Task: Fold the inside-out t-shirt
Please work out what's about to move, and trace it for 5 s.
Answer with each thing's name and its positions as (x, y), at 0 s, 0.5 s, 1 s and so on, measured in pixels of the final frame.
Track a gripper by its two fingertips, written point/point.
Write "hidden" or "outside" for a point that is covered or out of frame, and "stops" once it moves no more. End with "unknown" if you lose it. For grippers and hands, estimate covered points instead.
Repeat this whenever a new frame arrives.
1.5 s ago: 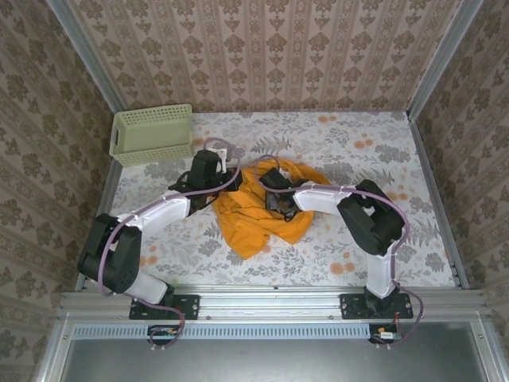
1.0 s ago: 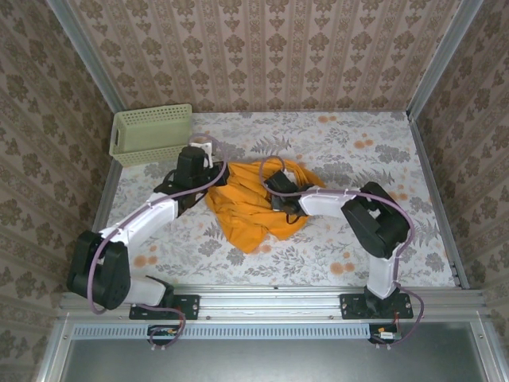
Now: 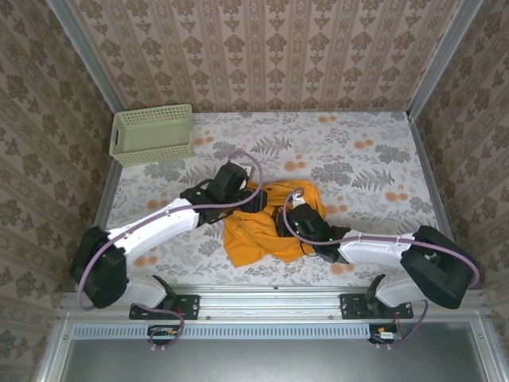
robot's left gripper: (245, 195)/(263, 198) (254, 214)/(267, 216) (253, 204)/(253, 204) (259, 202)/(259, 202) (263, 204)/(264, 205) (251, 198)/(252, 198) (233, 201)/(236, 201) (233, 201)/(237, 201) (235, 203)/(239, 203) (231, 191)/(241, 193) (250, 198)/(272, 212)
robot's right gripper: (280, 214)/(280, 214) (279, 212)/(280, 212) (293, 214)/(294, 214) (286, 213)/(300, 213) (286, 201)/(293, 201) (315, 188)/(316, 188) (294, 187)/(307, 185) (261, 215)/(275, 209) (271, 196)/(273, 195) (283, 187)/(284, 186) (291, 186)/(292, 185)

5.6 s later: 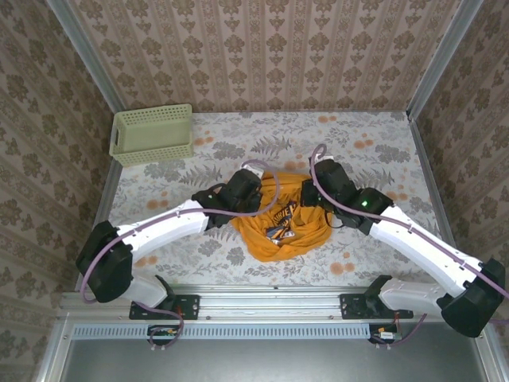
orange t-shirt: (282, 216) (277, 196) (271, 206) (266, 215) (265, 213) (265, 192) (264, 193) (263, 197) (268, 201) stops
robot's left gripper: (251, 193)/(252, 194) (257, 176)/(258, 176) (237, 196)/(237, 196) (238, 197)/(238, 197) (240, 197)/(240, 197) (226, 162)/(226, 162) (252, 174)/(252, 174) (229, 183)/(244, 184) (261, 192)/(276, 196) (274, 181)/(289, 185) (281, 186)/(288, 188)
robot's right gripper: (306, 185)/(307, 185) (314, 169)/(314, 169) (284, 179)/(294, 178) (278, 196)/(287, 195) (285, 180)/(285, 180) (301, 163)/(301, 163) (301, 192)/(302, 192) (293, 193)/(310, 194) (300, 185)/(300, 185) stops

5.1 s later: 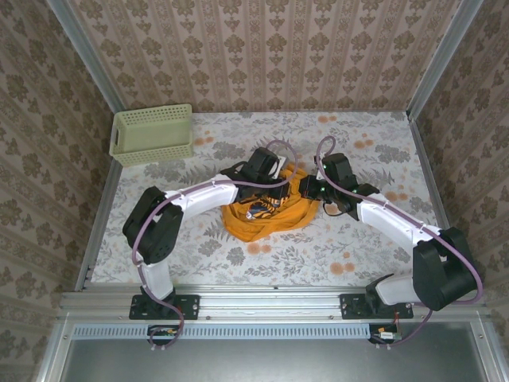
orange t-shirt: (270, 204) (269, 203) (268, 203) (273, 197) (282, 188) (291, 179) (279, 208) (280, 209) (281, 209) (283, 212) (286, 213)
robot's left gripper: (282, 187)/(286, 188) (275, 185)/(275, 185) (225, 179)/(226, 179) (218, 193)/(218, 193) (215, 165)/(216, 165) (199, 127)/(199, 127) (196, 211)/(196, 211) (209, 200)/(209, 200) (209, 203)/(210, 203) (208, 203)/(208, 203) (209, 185)/(215, 185)
robot's right gripper: (300, 185)/(301, 186) (315, 184)/(316, 184) (307, 179)/(321, 182) (304, 194)/(318, 198) (306, 185)/(307, 185) (386, 126)/(387, 126) (350, 212)/(352, 212) (302, 195)/(320, 192) (250, 213)/(267, 204) (271, 200)/(272, 199) (278, 181)/(279, 181)

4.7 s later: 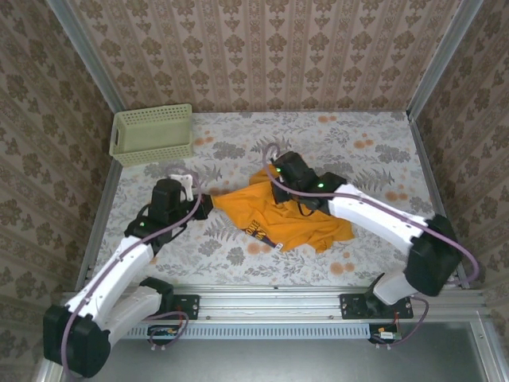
robot's left gripper: (210, 199)/(211, 199) (213, 197)/(229, 198) (246, 210)/(262, 214) (255, 206)/(255, 206) (258, 217)/(258, 217) (258, 217)/(258, 217) (256, 217)/(256, 217) (245, 218)/(256, 221) (262, 207)/(278, 219) (267, 205)/(267, 205) (262, 199)/(262, 199)
robot's right gripper: (279, 184)/(280, 183) (278, 183)/(279, 183) (268, 191)/(268, 191) (290, 186)/(290, 186) (297, 185)/(303, 185) (279, 202)/(294, 198) (298, 206)/(300, 206) (298, 203)/(299, 203) (283, 201)/(283, 200) (293, 196)/(294, 195) (291, 189)/(301, 186)

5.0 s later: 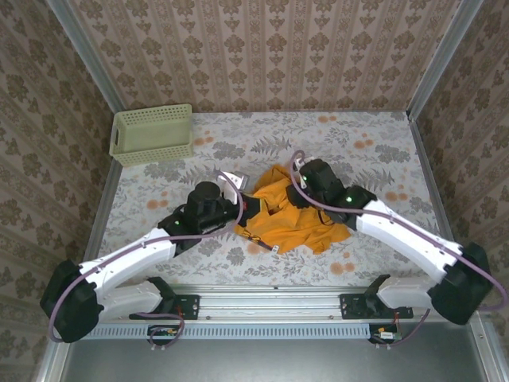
robot's left gripper: (262, 199)/(263, 200) (262, 197)/(262, 197) (262, 198)/(262, 199) (251, 196)/(252, 197) (252, 203)/(263, 210) (259, 204)/(271, 214) (267, 204)/(268, 204) (261, 196)/(261, 196) stops
robot's right gripper: (291, 189)/(301, 185) (272, 212)/(282, 207) (266, 207)/(275, 203) (274, 200)/(275, 200) (279, 194)/(279, 194) (274, 198)/(274, 198) (275, 197)/(276, 197) (279, 192)/(285, 189) (269, 210)/(275, 208) (265, 205)/(270, 202) (265, 201)/(272, 197)

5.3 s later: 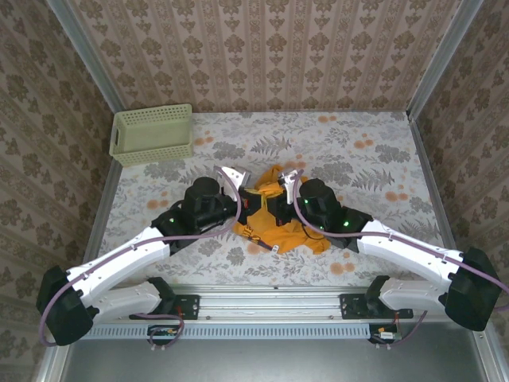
orange t-shirt: (289, 213) (288, 213) (289, 213) (290, 213) (290, 211) (301, 206) (306, 205) (305, 205) (304, 205) stops
robot's left gripper: (264, 195)/(264, 196) (259, 193)/(260, 194) (244, 194)/(258, 201) (238, 206)/(253, 210) (237, 194)/(258, 203) (236, 208)/(257, 213) (266, 199)/(266, 199) (235, 134)/(235, 135) (271, 209)/(286, 222) (228, 214)/(248, 219) (237, 223)/(245, 224)
robot's right gripper: (265, 199)/(266, 199) (270, 201)/(270, 201) (281, 204)/(282, 204) (301, 190)/(301, 190) (292, 164)/(293, 164) (342, 163)/(342, 163) (350, 170)/(350, 170) (368, 123)/(369, 123) (363, 176)/(370, 178) (295, 204)/(314, 201) (262, 229)/(280, 222)

